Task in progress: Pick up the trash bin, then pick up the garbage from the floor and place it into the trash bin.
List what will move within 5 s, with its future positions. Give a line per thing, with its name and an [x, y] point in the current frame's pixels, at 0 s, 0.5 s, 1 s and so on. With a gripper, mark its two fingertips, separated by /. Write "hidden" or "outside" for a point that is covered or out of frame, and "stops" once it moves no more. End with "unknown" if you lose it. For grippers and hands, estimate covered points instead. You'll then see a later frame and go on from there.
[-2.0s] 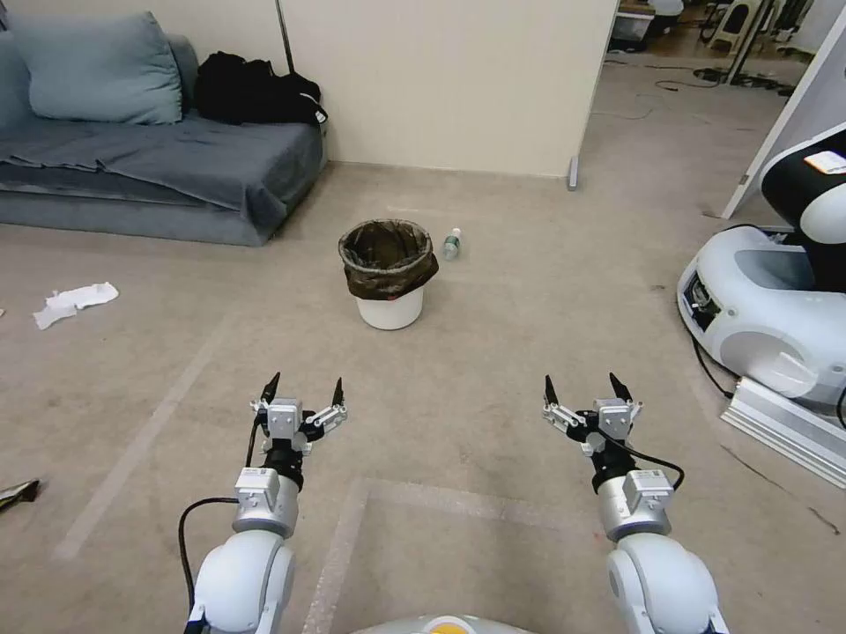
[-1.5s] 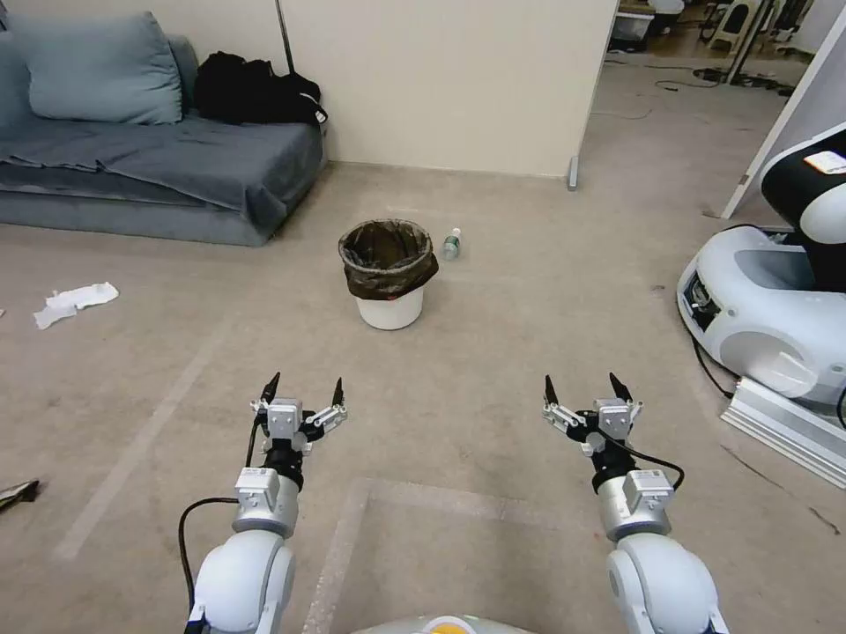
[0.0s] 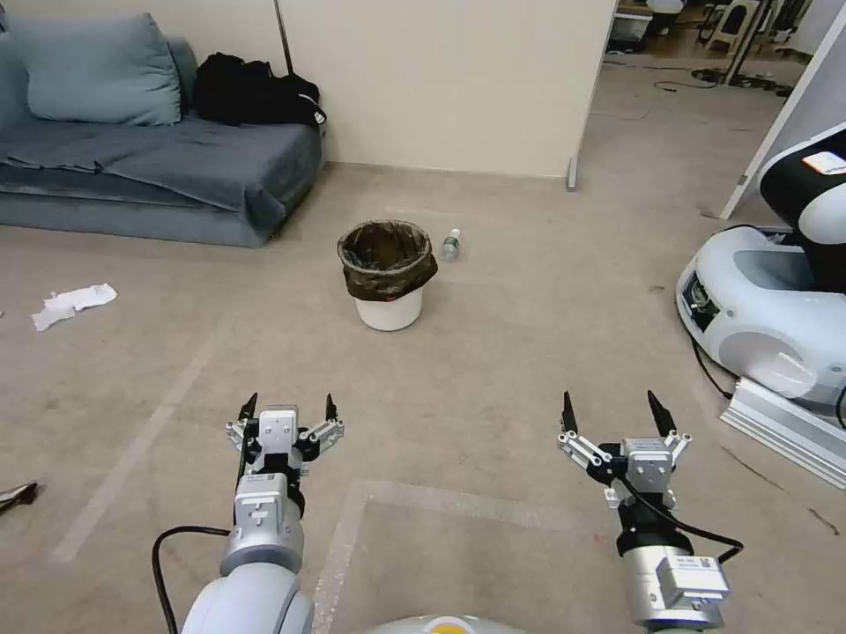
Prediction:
white trash bin with black liner: [386, 275] [382, 317] [378, 359] [374, 402] [374, 407] stops
clear plastic bottle with green label: [451, 246] [454, 274] [457, 302] [460, 330] stops
robot's left gripper: [252, 394]/[324, 391] [257, 399]/[329, 397] [259, 400]/[330, 397] [257, 399]/[329, 397] [257, 400]/[329, 397] [252, 393]/[324, 390] [255, 360]/[319, 349] [255, 346]/[315, 336] [251, 343]/[310, 335] [254, 364]/[311, 356] [264, 377]/[318, 371]
robot's right gripper: [651, 395]/[570, 394] [644, 394]/[564, 396] [640, 394]/[560, 398] [637, 393]/[558, 398] [631, 390]/[552, 396] [627, 390]/[548, 398] [622, 388]/[544, 397] [618, 388]/[541, 398] [614, 392]/[539, 403] stops

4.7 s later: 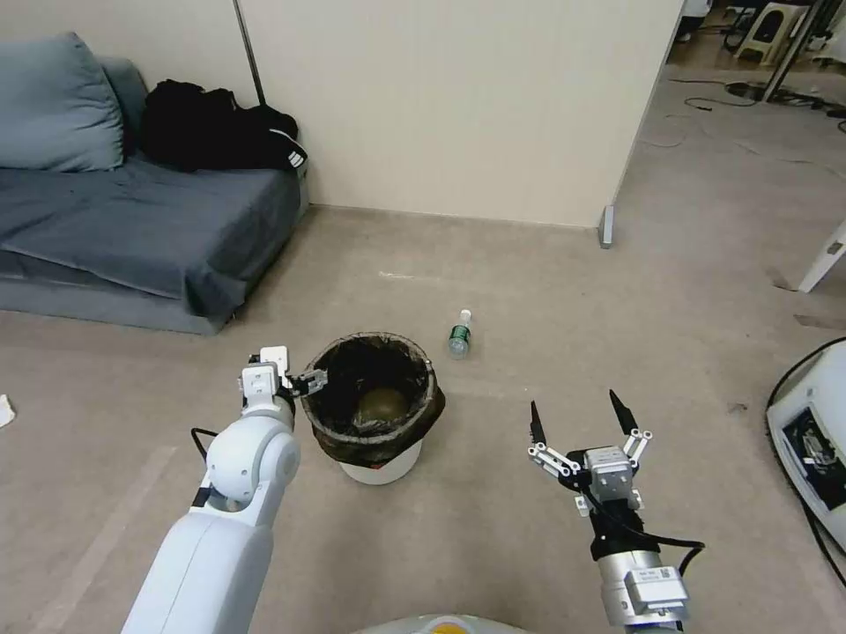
white trash bin with black liner: [374, 407] [374, 410] [374, 412] [379, 414] [380, 415] [369, 412] [345, 409] [329, 412] stops
clear plastic bottle with green label: [460, 336] [461, 336] [462, 337] [463, 337] [462, 336] [460, 336] [460, 336] [460, 341] [461, 356] [461, 371] [461, 376]
robot's left gripper: [256, 366]/[312, 360] [274, 388]/[326, 381] [297, 404]/[335, 397] [317, 406]/[330, 403] [318, 410]/[325, 408] [305, 399]/[305, 399] [264, 400]/[264, 400] [247, 403]/[247, 403] [244, 407]/[244, 407] [244, 407]/[244, 407] [249, 402]/[249, 402]
robot's right gripper: [612, 394]/[537, 404] [608, 395]/[533, 406] [600, 396]/[526, 409] [594, 398]/[521, 411] [620, 379]/[540, 392] [619, 375]/[539, 385] [607, 373]/[530, 382] [600, 371]/[524, 381] [593, 372]/[519, 384] [586, 370]/[512, 384] [589, 343]/[516, 354]

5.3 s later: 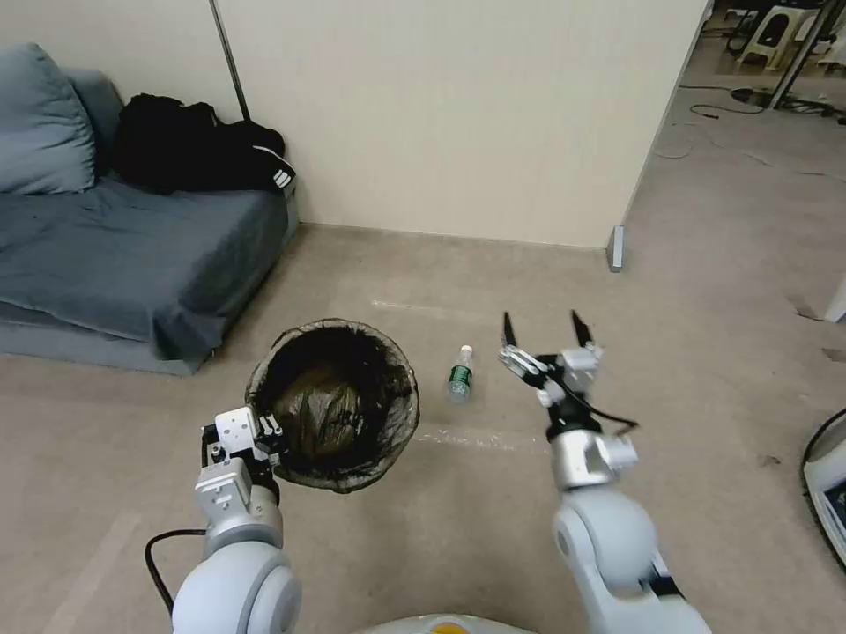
white trash bin with black liner: [332, 404] [326, 408] [305, 412] [303, 425] [308, 428] [310, 429] [311, 429] [318, 433] [323, 438] [326, 442] [327, 435]
clear plastic bottle with green label: [461, 376] [461, 376] hidden hidden [461, 376] [465, 375] [470, 368] [455, 345] [404, 342] [345, 344] [333, 372]
robot's left gripper: [255, 400]/[256, 400] [250, 403]/[250, 403] [226, 407]/[226, 407] [221, 420]/[222, 420] [226, 421]/[226, 421] [227, 424]/[228, 424] [229, 423]/[229, 423] [240, 428]/[241, 428] [254, 438]/[254, 438] [254, 437]/[255, 437] [250, 427]/[250, 427]
robot's right gripper: [567, 312]/[504, 314] [481, 320]/[433, 320] [455, 341]/[413, 345] [474, 354]/[435, 360] [483, 378]/[444, 380] [487, 383]/[456, 384] [478, 380]/[468, 380] [463, 362]/[459, 362] [395, 306]/[389, 308] [352, 363]/[346, 367] [356, 407]/[350, 411]

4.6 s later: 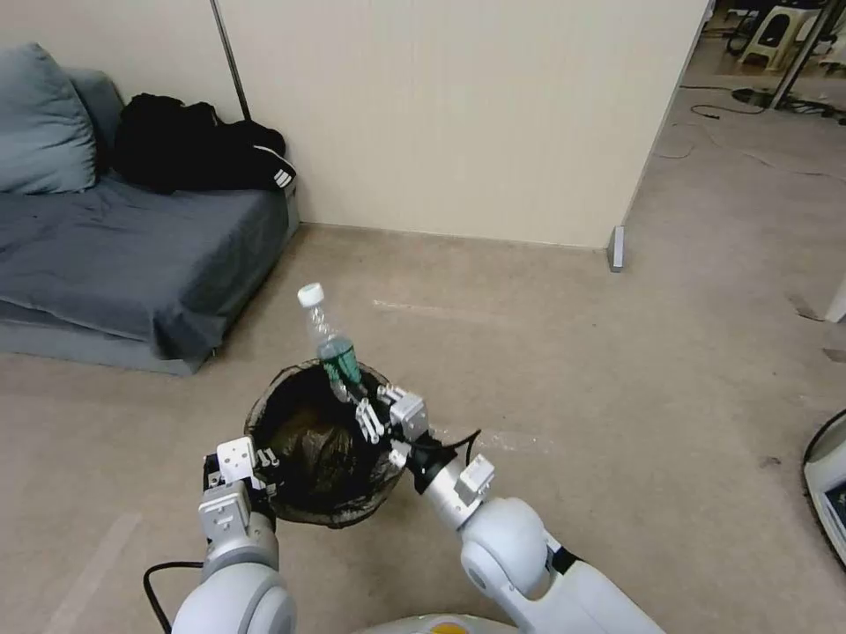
white trash bin with black liner: [326, 442] [327, 433] [329, 426] [333, 430] [334, 436] [336, 429] [338, 422] [334, 428] stops
clear plastic bottle with green label: [333, 345] [333, 378] [332, 411] [327, 438] [322, 452] [323, 444] [325, 434] [322, 440] [321, 445] stops
robot's left gripper: [252, 434]/[253, 434] [250, 424]/[251, 424] [256, 422]/[256, 422] [262, 421]/[262, 421] [263, 424]/[263, 424] [267, 419]/[268, 419] [268, 411]/[268, 411] [263, 412]/[264, 412] [263, 416]/[263, 416] stops
robot's right gripper: [350, 374]/[343, 379] [355, 417]/[349, 421] [365, 419]/[338, 442] [375, 405]/[322, 453] [480, 311]/[407, 344] [528, 374]/[459, 385] [539, 370]/[471, 378] [533, 363]/[469, 377] [529, 356]/[467, 370] [523, 352]/[460, 366] [520, 351]/[457, 366]

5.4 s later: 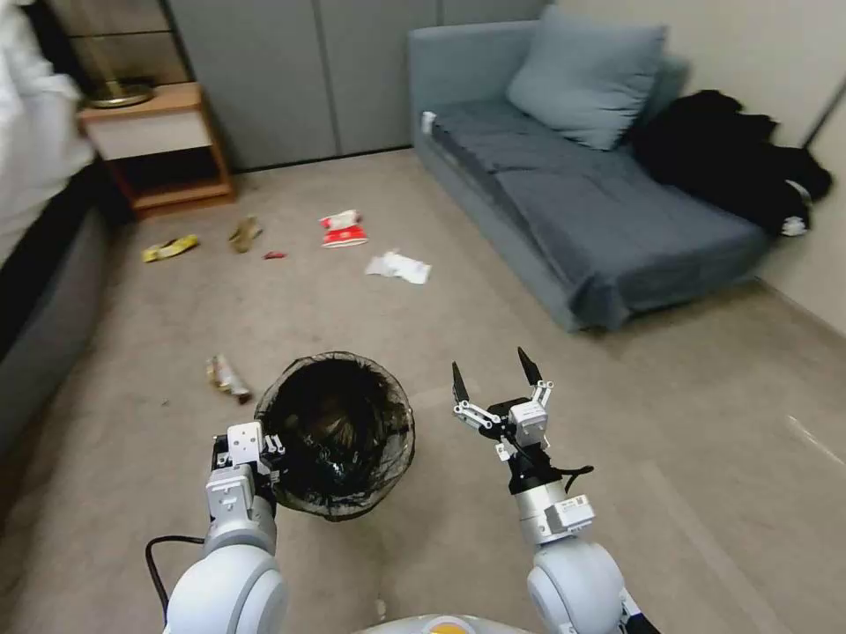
white trash bin with black liner: [334, 435] [340, 429] [340, 429] [341, 429] [341, 429] [340, 428] [340, 427] [340, 425] [340, 423] stops
clear plastic bottle with green label: [321, 449] [326, 441] [326, 441] [327, 441] [328, 441] [326, 440] [326, 438] [326, 436] [327, 433] stops
robot's left gripper: [263, 420]/[263, 420] [268, 413]/[268, 413] [269, 412]/[269, 412] [269, 413]/[270, 413] [269, 411]/[269, 411] [268, 412]/[269, 412] [268, 411]/[268, 411] [268, 408]/[268, 408] stops

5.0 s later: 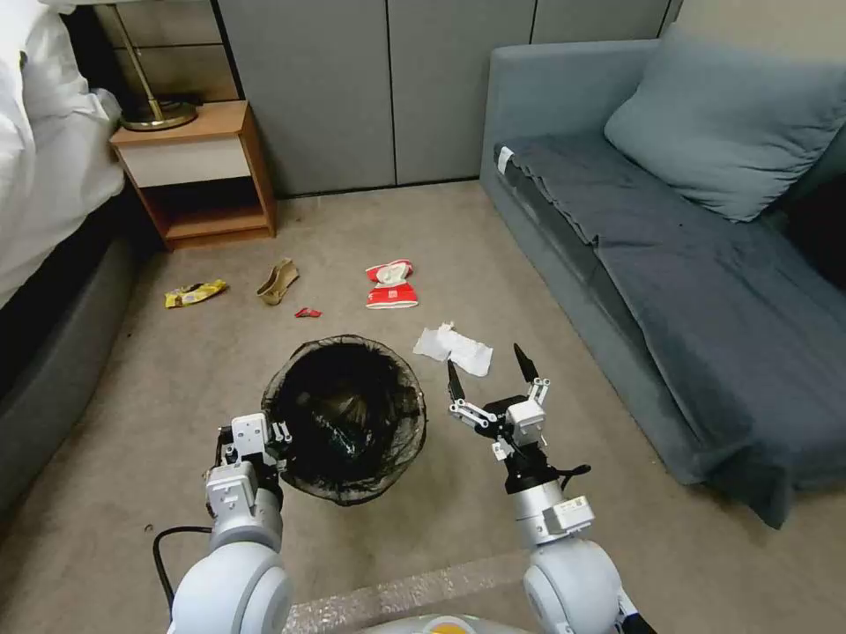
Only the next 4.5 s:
white trash bin with black liner: [344, 419] [341, 416] [332, 400] [326, 394] [322, 394] [324, 399] [325, 404] [326, 408] [329, 411] [331, 415]
clear plastic bottle with green label: [332, 429] [330, 425] [324, 408] [320, 404] [316, 406] [316, 412] [317, 418] [318, 423] [321, 426] [324, 429]
robot's left gripper: [271, 404]/[271, 404] [269, 402]/[270, 402] [259, 388]/[259, 388] [251, 383]/[251, 383] [248, 385]/[249, 385] [250, 387]/[250, 387] [250, 393]/[250, 393] [254, 399]/[255, 399] stops
robot's right gripper: [514, 347]/[451, 363] [514, 346]/[451, 362] [514, 347]/[451, 363] [514, 348]/[451, 364] [513, 348]/[450, 365] [514, 348]/[452, 364] [524, 333]/[468, 340] [527, 349]/[481, 351] [527, 401]/[486, 404] [534, 422]/[493, 425]

